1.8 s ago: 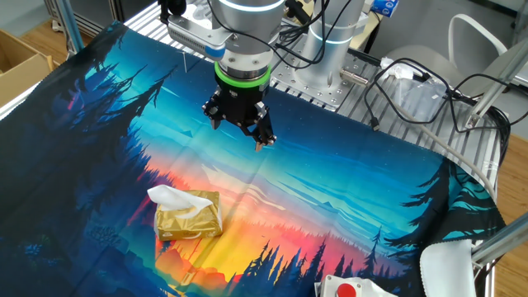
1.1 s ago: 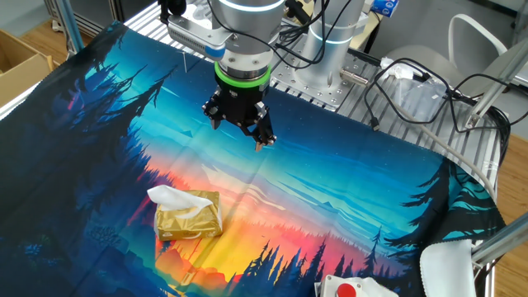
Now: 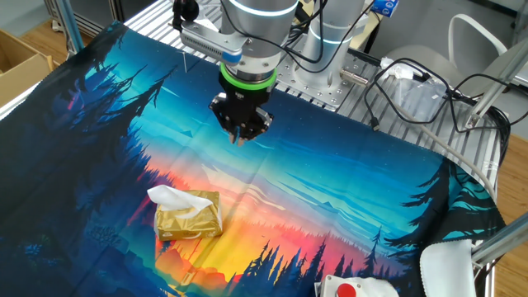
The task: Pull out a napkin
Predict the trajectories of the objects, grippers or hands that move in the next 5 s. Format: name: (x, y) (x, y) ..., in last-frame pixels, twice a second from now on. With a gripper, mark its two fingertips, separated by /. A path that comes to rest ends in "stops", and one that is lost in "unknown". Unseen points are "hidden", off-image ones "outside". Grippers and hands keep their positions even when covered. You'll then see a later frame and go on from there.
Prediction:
gripper: (239, 142)/(234, 140) (237, 141)/(237, 141) (235, 143)/(235, 143) (228, 149)/(228, 149) (221, 155)/(221, 155) (208, 166)/(208, 166) (200, 172)/(200, 172) (198, 176)/(193, 175) (206, 184)/(186, 174) (211, 190)/(176, 174) (200, 199)/(165, 184)

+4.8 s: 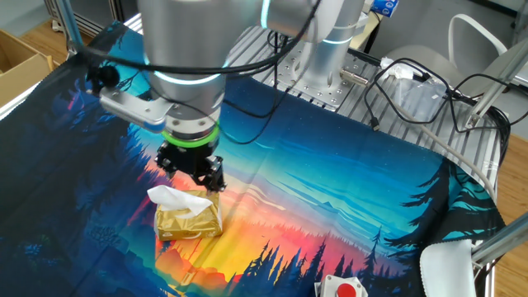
gripper: (207, 193)/(172, 177) (200, 201)/(166, 186) (203, 205)/(169, 189) (205, 205)/(171, 190) (205, 206)/(177, 194) (204, 205)/(179, 194) (206, 205)/(181, 194) (205, 204)/(185, 195) (199, 201)/(192, 198) (194, 200)/(194, 200) (197, 202)/(189, 198)

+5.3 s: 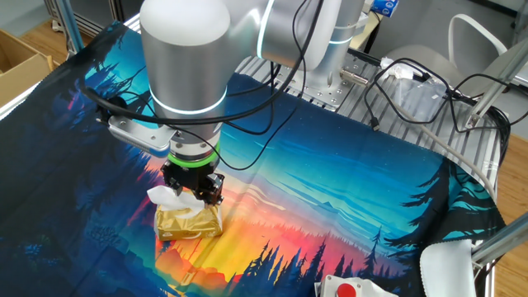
gripper: (206, 205)/(181, 194) (206, 204)/(181, 193) (206, 204)/(181, 193) (206, 205)/(181, 193) (209, 205)/(184, 193) (207, 205)/(184, 194) (199, 200)/(193, 197) (195, 199)/(195, 199) (190, 199)/(190, 199) (191, 195)/(191, 195) (191, 188)/(191, 188)

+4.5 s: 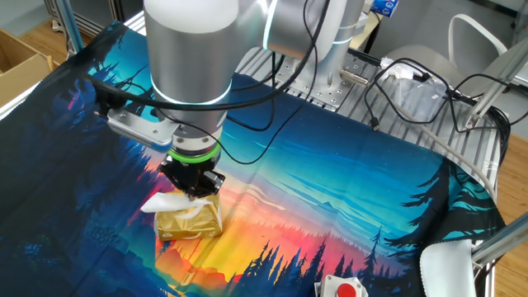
white paper napkin: (177, 203) (176, 202) (178, 200) (183, 197) (189, 196) (209, 190) (233, 185) (252, 182) (261, 177) (267, 167) (272, 161)
gripper: (191, 197)/(191, 197) (191, 192)/(191, 192) (190, 178)/(190, 178) (198, 167)/(198, 167) (204, 154)/(204, 154) (223, 143)/(223, 143) (253, 137)/(253, 137) (265, 136)/(265, 136) (278, 130)/(278, 130) (283, 125)/(283, 125) (291, 117)/(291, 117)

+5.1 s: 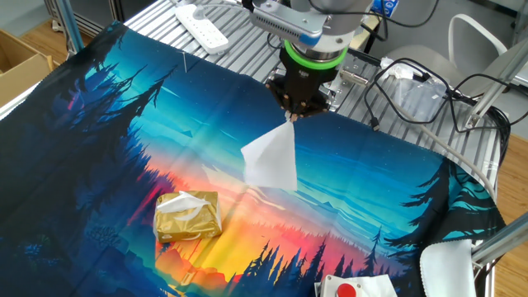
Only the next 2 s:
white paper napkin: (272, 160) (257, 169) (221, 207) stops
gripper: (292, 116)/(292, 116) (292, 117)/(291, 117) (301, 121)/(283, 113) (312, 124)/(273, 105) (316, 124)/(271, 102)

